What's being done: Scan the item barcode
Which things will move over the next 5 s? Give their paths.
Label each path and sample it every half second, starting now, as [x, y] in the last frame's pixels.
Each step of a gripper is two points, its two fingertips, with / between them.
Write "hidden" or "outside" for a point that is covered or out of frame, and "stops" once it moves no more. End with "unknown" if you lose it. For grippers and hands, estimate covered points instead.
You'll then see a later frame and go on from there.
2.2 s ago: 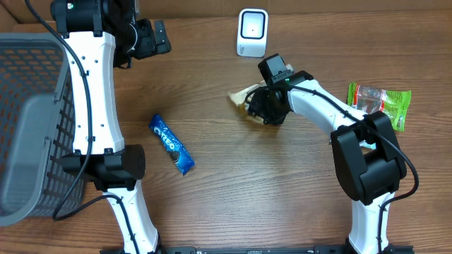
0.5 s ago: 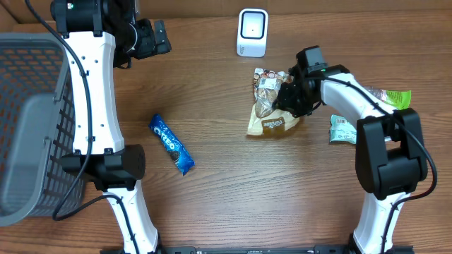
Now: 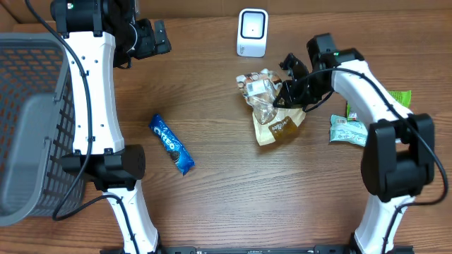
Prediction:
beige and brown snack pouch: [270, 107] [262, 92] [264, 77] [273, 48] [282, 19] [280, 21] [278, 22] [277, 16] [277, 11] [275, 15] [274, 16]
robot's right gripper: [276, 107]/[276, 107] [267, 89]/[267, 89] [270, 75]/[270, 75] [290, 10]/[290, 10] [289, 10]/[289, 10] [283, 23]/[283, 23] [282, 24]/[282, 24] [278, 12]/[279, 12] [281, 17]/[281, 17] stops

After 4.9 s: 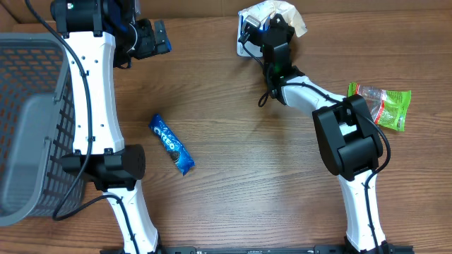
beige and brown snack pouch: [274, 18] [272, 8] [254, 99] [349, 83] [376, 115] [371, 116] stops
blue Oreo pack: [172, 144] [172, 144] [172, 144] [172, 144] [172, 144] [172, 144] [172, 144] [172, 144] [172, 144] [178, 141] [216, 125]
robot's right gripper: [280, 19]/[280, 19] [277, 12]/[277, 12] [268, 99]/[268, 99] [358, 94]/[358, 94] [375, 110]/[393, 124] [368, 77]/[391, 90] [305, 52]/[332, 58] [205, 118]/[226, 114] [175, 150]/[196, 141] [184, 159]/[190, 157] [230, 138]/[234, 137]

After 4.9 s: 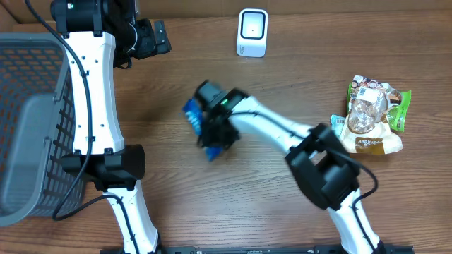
blue Oreo pack: [203, 130] [268, 106] [255, 114] [242, 122] [237, 125] [237, 125] [237, 125] [237, 125] [237, 125] [244, 125] [272, 128]
robot's right gripper: [214, 145]/[219, 144] [277, 120]/[281, 119] [246, 140]/[261, 128] [236, 147]/[252, 134] [253, 95]/[272, 90] [229, 109]/[243, 104] [221, 105]/[229, 103] [219, 103]/[238, 102] [216, 101]/[233, 97] [229, 105]/[230, 105] [274, 100]/[286, 106]

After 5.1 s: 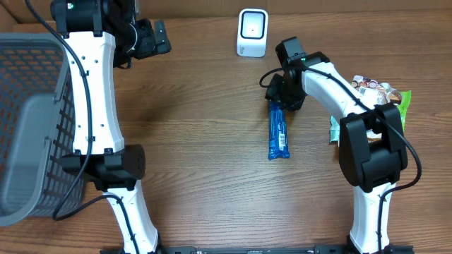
blue Oreo pack: [278, 128] [278, 129] [277, 143] [276, 148] [275, 146] [274, 143] [273, 140] [275, 137] [276, 136] [276, 137] [273, 126]
robot's right gripper: [270, 102]/[283, 107] [281, 104]/[299, 98] [296, 127]/[305, 127] [281, 124]/[297, 122] [266, 141]/[274, 139] [258, 172]/[265, 169] [251, 157]/[260, 151] [255, 122]/[272, 111] [281, 139]/[307, 127] [277, 146]/[296, 137] [279, 150]/[282, 149]

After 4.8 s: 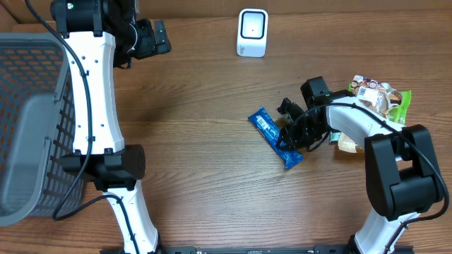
blue Oreo pack: [275, 138] [268, 108] [261, 77] [269, 45] [289, 11] [277, 12] [270, 14] [274, 16] [275, 20] [272, 9] [270, 16]
robot's right gripper: [280, 150]/[286, 147] [277, 137]/[279, 137] [266, 93]/[268, 92] [270, 74]/[272, 73] [293, 27]/[295, 26] [288, 9]/[289, 8] [280, 25]/[281, 24] [286, 23]/[287, 22] [285, 27]/[286, 26] [283, 14]/[284, 13] [282, 21]/[282, 20]

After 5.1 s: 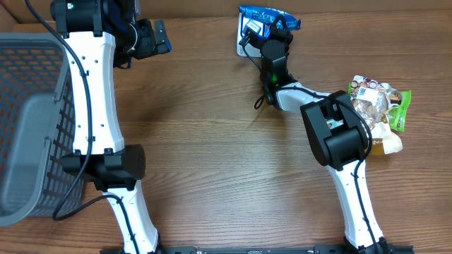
blue Oreo pack: [270, 18] [256, 22] [231, 42] [231, 71] [296, 88] [327, 102] [331, 107] [329, 109] stops
robot's right gripper: [282, 21]/[282, 20] [277, 19]/[278, 18] [239, 52]/[240, 51] [259, 88]/[260, 88] [327, 93]/[328, 94] [326, 111]/[327, 111] [333, 113]/[334, 114] [326, 115]/[343, 120] [327, 87]/[355, 95] [336, 79]/[380, 86] [334, 93]/[376, 96]

